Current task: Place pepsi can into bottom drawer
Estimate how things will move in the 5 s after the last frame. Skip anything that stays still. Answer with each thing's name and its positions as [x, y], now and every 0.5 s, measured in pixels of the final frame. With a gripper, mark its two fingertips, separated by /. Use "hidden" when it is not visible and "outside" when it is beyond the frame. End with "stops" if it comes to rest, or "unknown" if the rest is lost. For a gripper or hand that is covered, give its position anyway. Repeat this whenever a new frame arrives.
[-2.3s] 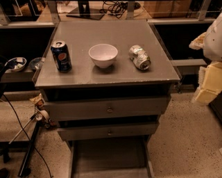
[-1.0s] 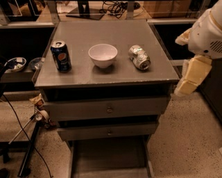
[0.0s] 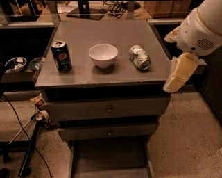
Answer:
robot gripper: [166, 90]/[165, 39] [153, 85]/[155, 37] [146, 83]/[150, 37] [140, 82]/[146, 38] [129, 79]/[137, 39] [125, 77]/[134, 39] [114, 75]/[125, 37] [106, 74]/[118, 36] [101, 74]/[113, 36] [93, 74]/[105, 36] [87, 74]/[98, 37]

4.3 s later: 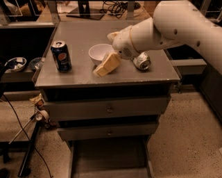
robot gripper: [95, 74]/[108, 36] [89, 74]/[101, 37] [83, 75]/[93, 38] [79, 74]/[88, 38] [74, 74]/[84, 38] [69, 71]/[77, 37] [66, 71]/[74, 38] [62, 70]/[70, 36] [59, 64]/[66, 31] [58, 64]/[65, 31] [57, 66]/[64, 34]

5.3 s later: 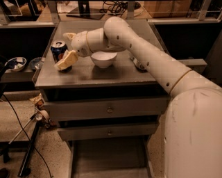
blue pepsi can: [61, 57] [61, 57] [61, 57] [61, 57] [59, 53] [58, 50] [58, 52] [60, 58] [61, 63] [62, 65] [62, 70]
robot gripper: [57, 67]/[63, 35] [55, 63]/[62, 38] [54, 60]/[61, 40] [53, 58]/[60, 42] [52, 55]/[58, 38] [49, 52]/[57, 35] [49, 54]/[57, 36] [51, 60]/[60, 42] [51, 64]/[62, 45] [52, 67]/[63, 48] [51, 72]/[64, 52]

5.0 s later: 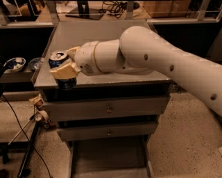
blue pepsi can: [62, 70] [63, 76] [64, 77] [66, 85] [68, 93] [69, 103] [70, 110] [77, 116] [85, 128] [86, 131] [86, 138]
robot gripper: [51, 72]/[64, 52] [52, 78]/[66, 58] [52, 79]/[67, 59] [54, 88]/[69, 67] [55, 95]/[71, 75] [55, 105]/[72, 86] [56, 112]/[74, 93] [63, 118]/[81, 99] [73, 129]/[88, 112] [73, 132]/[89, 115] [74, 139]/[91, 122]

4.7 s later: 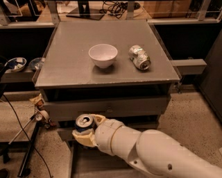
blue pepsi can: [86, 131] [87, 142] [87, 152] [87, 149] [86, 149] [85, 152] [85, 155] [87, 156] [91, 156] [92, 157] [90, 157]
robot gripper: [74, 133]/[90, 115] [75, 143]/[91, 126] [76, 152]/[92, 136] [76, 150]/[91, 134] [76, 150]/[91, 135] [76, 153]/[90, 139] [76, 156]/[89, 141] [78, 156]/[91, 142] [82, 157]/[94, 144] [83, 157]/[95, 145] [82, 158]/[94, 146]

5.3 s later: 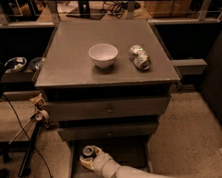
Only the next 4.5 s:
blue pepsi can: [89, 158] [91, 159] [93, 162] [95, 163] [96, 165] [98, 167] [99, 165] [99, 163] [99, 162] [99, 161]
robot gripper: [81, 158]/[93, 146] [83, 159]/[95, 148] [86, 162]/[97, 152] [88, 162]/[99, 153] [89, 164]/[100, 156] [91, 165]/[102, 157] [92, 162]/[104, 156] [92, 160]/[104, 154] [92, 159]/[105, 153] [92, 158]/[105, 153]

